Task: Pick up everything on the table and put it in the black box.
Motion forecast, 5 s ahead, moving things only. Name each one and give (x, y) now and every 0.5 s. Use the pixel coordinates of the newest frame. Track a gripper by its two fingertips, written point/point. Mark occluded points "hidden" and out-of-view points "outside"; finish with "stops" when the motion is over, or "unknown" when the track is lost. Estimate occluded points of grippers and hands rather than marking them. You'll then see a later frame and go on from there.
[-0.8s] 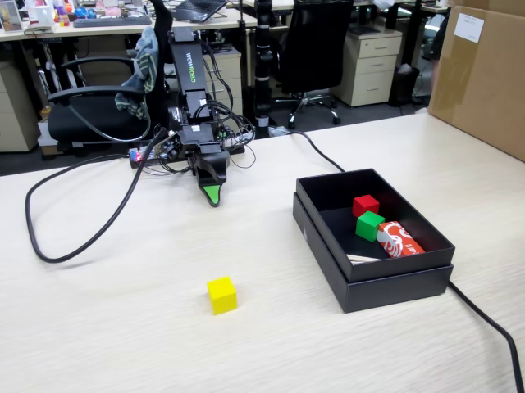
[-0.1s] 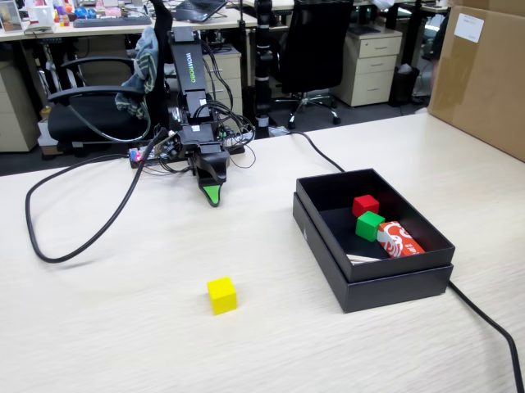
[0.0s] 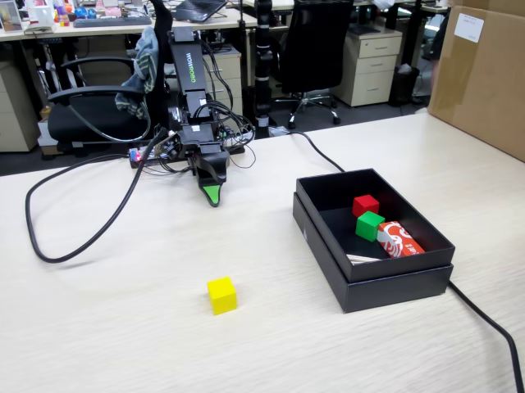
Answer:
yellow cube: (221, 296) (221, 296) (221, 296) (221, 296) (221, 296) (221, 296) (221, 296) (221, 296) (220, 288) (218, 267) (279, 173)
black robot gripper: (215, 205)/(221, 182) (215, 205)/(221, 182) (215, 205)/(221, 182) (212, 204)/(219, 187) (207, 197)/(213, 186) (203, 213)/(208, 208) (217, 278)/(221, 284) (221, 286)/(228, 302) (219, 284)/(222, 302) (217, 267)/(219, 283) (273, 179)/(289, 184)

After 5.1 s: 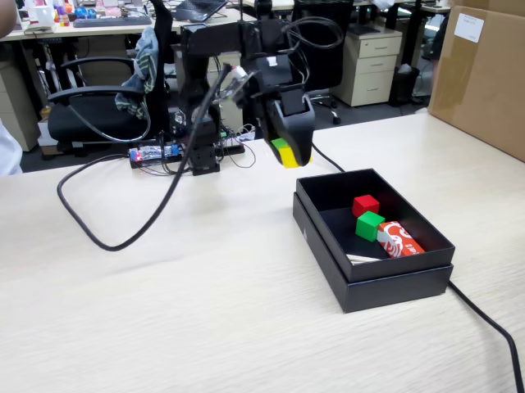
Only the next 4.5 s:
yellow cube: (291, 154) (336, 188) (332, 212) (333, 215) stops
black robot gripper: (284, 161)/(303, 164) (326, 192)/(349, 189) (325, 215)/(346, 214) (319, 184)/(348, 178) (297, 158)/(326, 147) (222, 159)/(235, 143) (218, 190)/(229, 173) (218, 201)/(227, 179) stops

